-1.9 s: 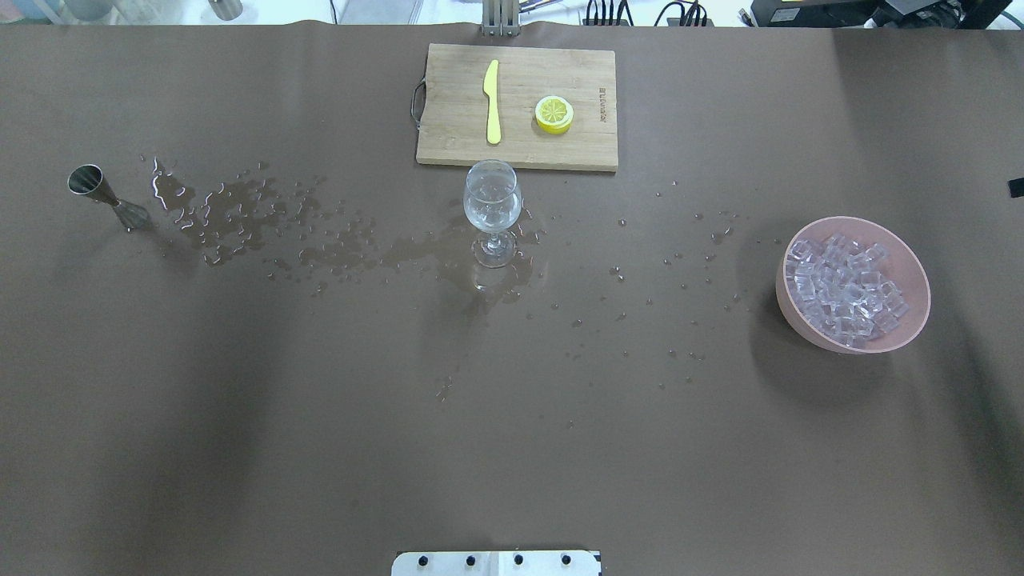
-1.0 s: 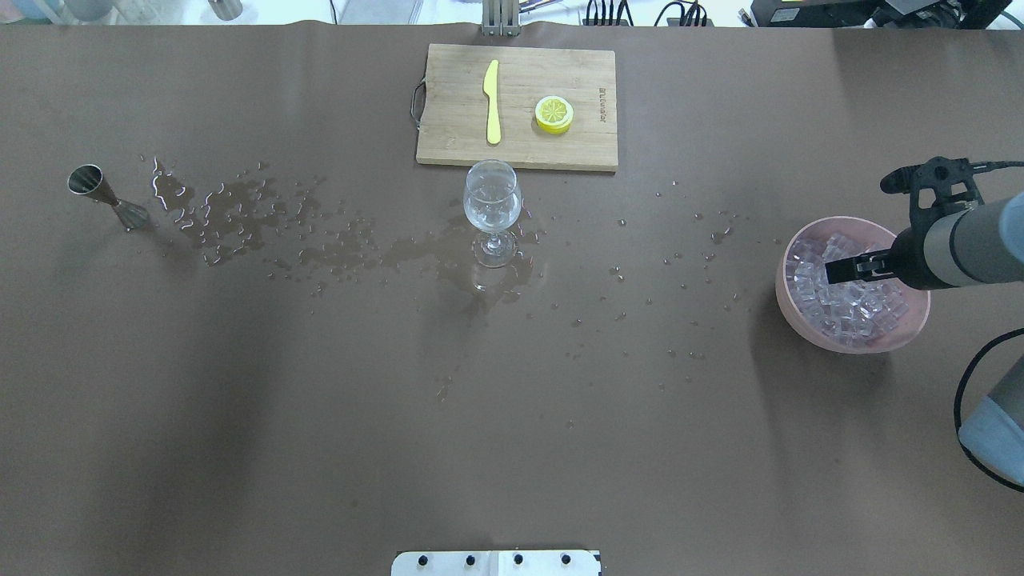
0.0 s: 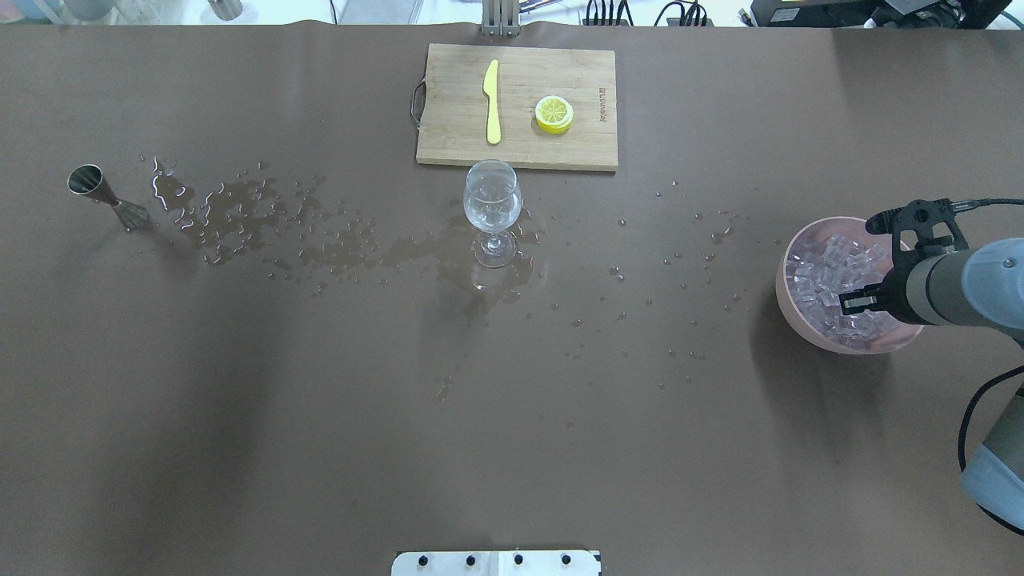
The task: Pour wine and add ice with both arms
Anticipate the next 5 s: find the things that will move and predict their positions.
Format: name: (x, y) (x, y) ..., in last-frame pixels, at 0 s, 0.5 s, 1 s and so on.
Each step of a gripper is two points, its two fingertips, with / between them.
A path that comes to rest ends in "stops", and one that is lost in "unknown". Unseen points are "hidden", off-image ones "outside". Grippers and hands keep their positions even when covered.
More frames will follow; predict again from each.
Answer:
clear ice cube: (853, 294) (848, 275) (843, 256) (838, 237) (751, 193) (584, 155) (533, 150) hidden hidden hidden (493, 201)
robot's right gripper: (844, 304)/(875, 298) (843, 304)/(866, 299) (846, 298)/(864, 294) (837, 261)/(856, 257) (706, 196)/(724, 193) (555, 179)/(574, 178) (497, 171)/(517, 171) (492, 186)/(512, 185) (486, 190)/(506, 189) (478, 187)/(498, 187) (472, 187)/(505, 186)

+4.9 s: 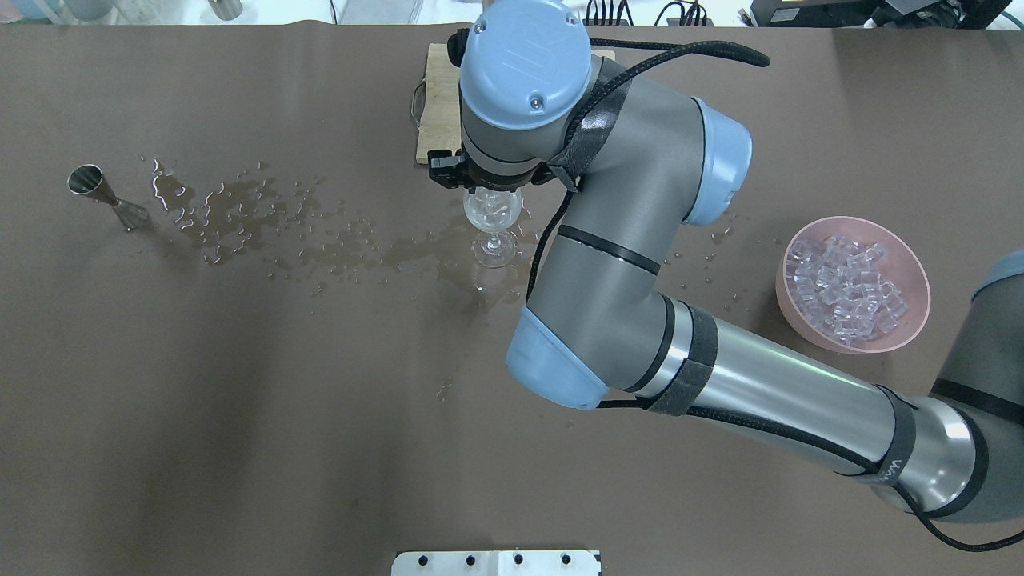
robot's right gripper: (476, 188)/(500, 187) (453, 185)/(525, 181) (503, 156)/(574, 151) (688, 117)/(753, 107) (854, 137)/(916, 130) (1018, 210)/outside outside outside stops

